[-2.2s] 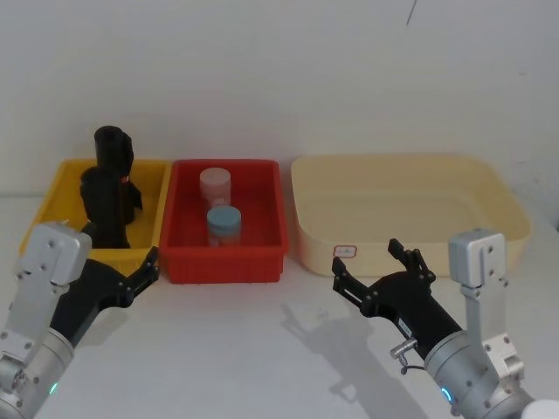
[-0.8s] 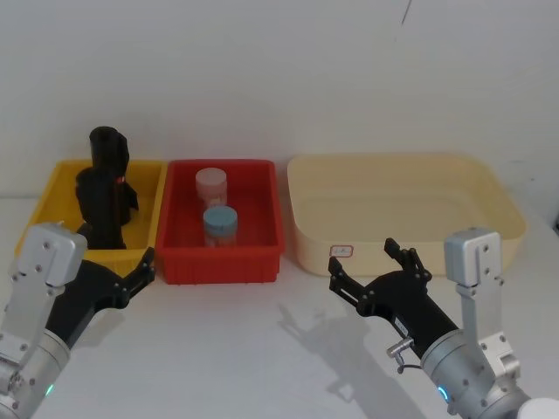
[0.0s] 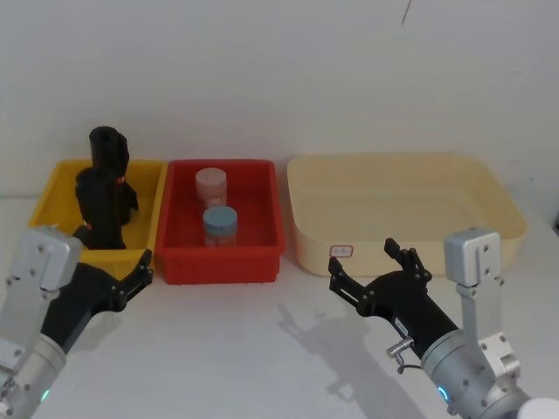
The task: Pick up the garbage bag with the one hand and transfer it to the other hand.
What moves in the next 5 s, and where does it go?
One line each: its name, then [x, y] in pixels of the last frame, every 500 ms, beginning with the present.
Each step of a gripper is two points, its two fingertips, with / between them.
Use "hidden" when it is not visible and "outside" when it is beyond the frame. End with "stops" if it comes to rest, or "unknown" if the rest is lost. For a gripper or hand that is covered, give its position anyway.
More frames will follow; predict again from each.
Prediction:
black garbage bag roll: [102, 208] [102, 208] [102, 208] [102, 208] [102, 208] [102, 208] [103, 208] [107, 209] [111, 209] [115, 205] [117, 182]
robot's left gripper: [92, 226]/[153, 251] [46, 231]/[112, 250] [20, 219]/[85, 236] [17, 214]/[79, 231] [46, 201]/[100, 221] [63, 185]/[114, 206] [87, 181]/[133, 202] [108, 185]/[138, 199] [116, 188]/[135, 197] [121, 188]/[137, 195] [130, 158]/[146, 169]
robot's right gripper: [332, 257]/[386, 238] [332, 257]/[386, 238] [332, 257]/[386, 238] [332, 257]/[386, 238] [332, 257]/[386, 238] [332, 257]/[386, 238] [332, 257]/[386, 238] [332, 257]/[386, 238] [332, 257]/[386, 238] [332, 254]/[386, 235] [335, 211]/[388, 188]

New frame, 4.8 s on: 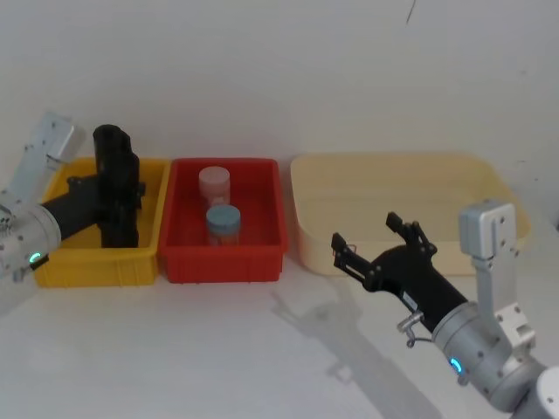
black garbage bag roll: [119, 201] [114, 154] [137, 132] [184, 142] [232, 174] [256, 194] [280, 214] [288, 221] [301, 225] [308, 230] [312, 232]
robot's left gripper: [129, 175]/[144, 185] [130, 123]/[146, 137] [155, 94]/[170, 109] [202, 100]/[215, 112] [253, 136]/[264, 145] [285, 158]/[295, 167] [300, 175]/[309, 184] [308, 180]/[316, 190] [321, 187]/[328, 197] [331, 194]/[338, 205] [334, 197]/[340, 208]
robot's right gripper: [332, 234]/[385, 212] [337, 190]/[389, 163] [333, 209]/[376, 165] [326, 266]/[357, 209] [310, 295]/[342, 239] [288, 306]/[322, 251] [281, 293]/[315, 241] [278, 289]/[312, 240] [274, 280]/[308, 234] [271, 273]/[302, 234] [276, 262]/[294, 240]

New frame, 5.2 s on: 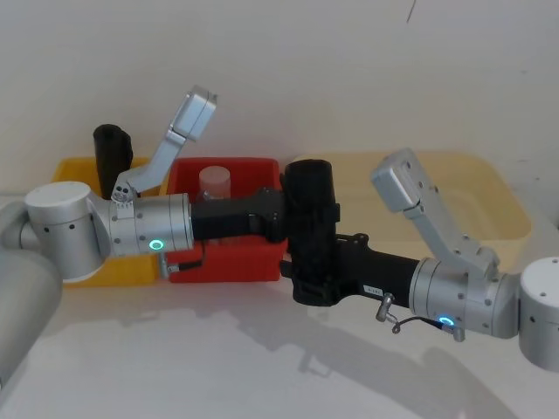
black garbage bag roll: [313, 232] [312, 231] [321, 212] [334, 173] [343, 134] [356, 150] [379, 196] [393, 207] stops
robot's left gripper: [335, 198]/[341, 209] [335, 195]/[345, 213] [321, 188]/[337, 217] [287, 177]/[305, 203] [238, 160]/[262, 184] [196, 146]/[230, 167] [152, 132]/[195, 150] [122, 126]/[170, 141] [104, 129]/[154, 142] [85, 134]/[138, 142] [79, 135]/[133, 142]
robot's right gripper: [276, 262]/[294, 240] [276, 261]/[294, 240] [284, 241]/[303, 222] [304, 197]/[325, 181] [318, 154]/[340, 138] [331, 121]/[354, 107] [328, 113]/[370, 87] [328, 111]/[373, 83] [310, 134]/[351, 101] [278, 171]/[314, 135] [237, 195]/[274, 164]

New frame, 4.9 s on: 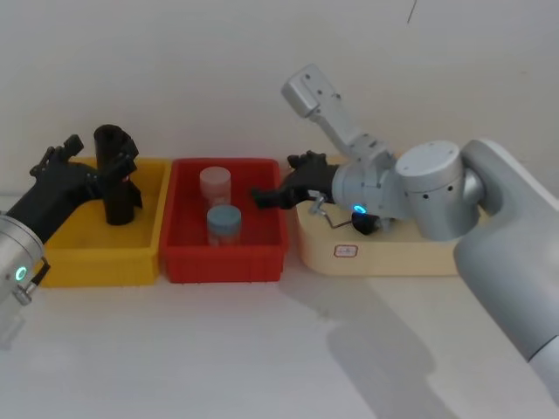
toothpick jar with blue lid: [223, 229] [223, 229] [223, 229] [223, 229] [224, 228] [224, 226] [224, 223] [226, 213] [247, 151] [300, 110] [335, 166]
robot's right gripper: [245, 190]/[282, 158] [220, 211]/[257, 181] [207, 211]/[245, 181] [204, 216]/[241, 187] [202, 223]/[239, 195] [203, 225]/[237, 200] [207, 223]/[232, 205] [207, 210]/[233, 192] [230, 137]/[260, 126] [293, 78]/[325, 74] [325, 110]/[364, 106]

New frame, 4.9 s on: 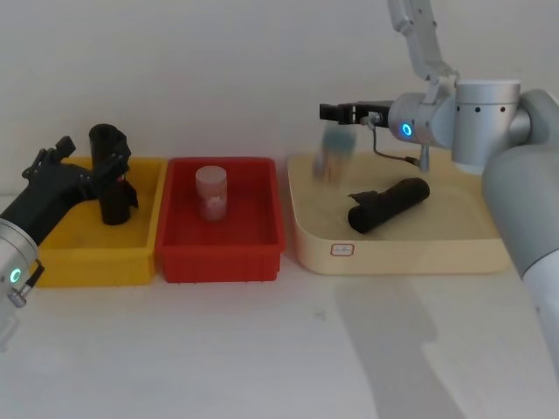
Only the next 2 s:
toothpick jar with blue lid: [335, 154] [339, 216] stops
robot's right gripper: [323, 105]/[358, 101] [330, 118]/[375, 113] [333, 135]/[376, 128] [340, 197]/[380, 182] [339, 228]/[377, 208]

